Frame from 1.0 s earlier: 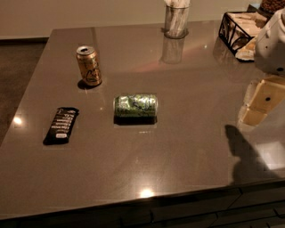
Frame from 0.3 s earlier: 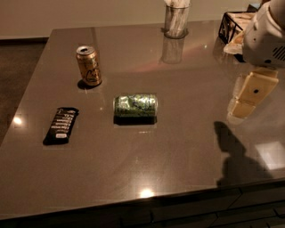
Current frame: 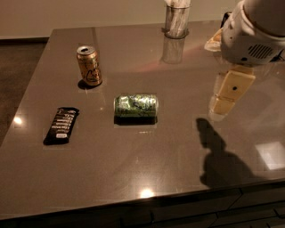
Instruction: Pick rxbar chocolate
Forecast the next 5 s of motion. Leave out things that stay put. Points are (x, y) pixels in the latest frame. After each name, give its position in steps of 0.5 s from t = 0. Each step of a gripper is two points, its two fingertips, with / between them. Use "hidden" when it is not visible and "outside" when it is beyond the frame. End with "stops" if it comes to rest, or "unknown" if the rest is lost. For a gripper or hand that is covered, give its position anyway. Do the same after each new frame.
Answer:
black chocolate RXBAR: (62, 126) (62, 126) (62, 126) (62, 126) (62, 126) (62, 126) (62, 126) (62, 126) (61, 127) (65, 128) (79, 118)
robot gripper: (216, 118)/(207, 47) (184, 121)/(169, 54) (153, 123)/(132, 61) (126, 125)/(97, 69) (107, 128)/(66, 80) (94, 131)/(44, 91) (89, 134)/(39, 99) (90, 133)/(45, 104) (84, 132)/(51, 110) (74, 124)/(62, 117) (85, 110)/(79, 105)

